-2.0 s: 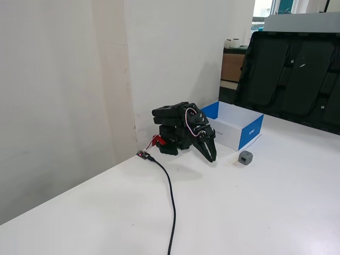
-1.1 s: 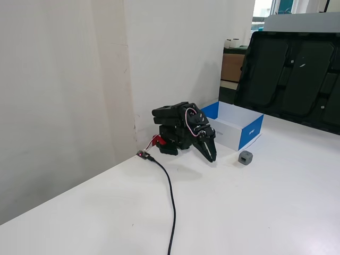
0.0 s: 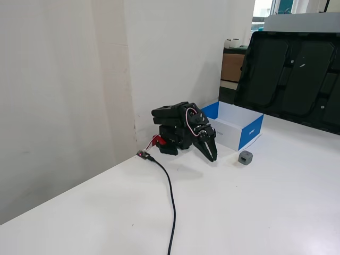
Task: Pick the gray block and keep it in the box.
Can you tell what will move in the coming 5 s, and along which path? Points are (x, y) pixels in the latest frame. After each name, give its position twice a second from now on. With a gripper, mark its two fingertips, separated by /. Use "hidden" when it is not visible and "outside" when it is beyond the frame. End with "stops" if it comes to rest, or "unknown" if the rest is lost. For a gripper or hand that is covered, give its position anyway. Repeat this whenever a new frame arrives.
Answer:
gray block: (245, 158) (245, 158) (245, 158) (245, 158) (245, 158) (245, 158) (245, 158) (245, 158) (245, 158) (248, 151) (251, 145)
gripper: (214, 161)/(214, 161) (216, 160)/(216, 160) (223, 151)/(223, 151) (229, 146)/(229, 146) (236, 145)/(247, 147) (238, 148)/(252, 153) (238, 150)/(253, 156) (238, 153)/(252, 160) (239, 157)/(251, 163) (239, 158)/(246, 161) (247, 147)/(255, 150)

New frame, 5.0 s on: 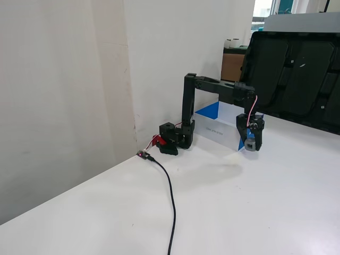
gripper: (247, 147)/(255, 150) (252, 124)/(260, 124) (236, 107)/(243, 105) (232, 107)/(239, 105) (241, 119)/(245, 118) (237, 140)/(239, 140) (232, 148)/(232, 148) (223, 157)/(223, 157) (219, 158)/(219, 158) (217, 160)/(217, 160) (214, 161)/(214, 161)

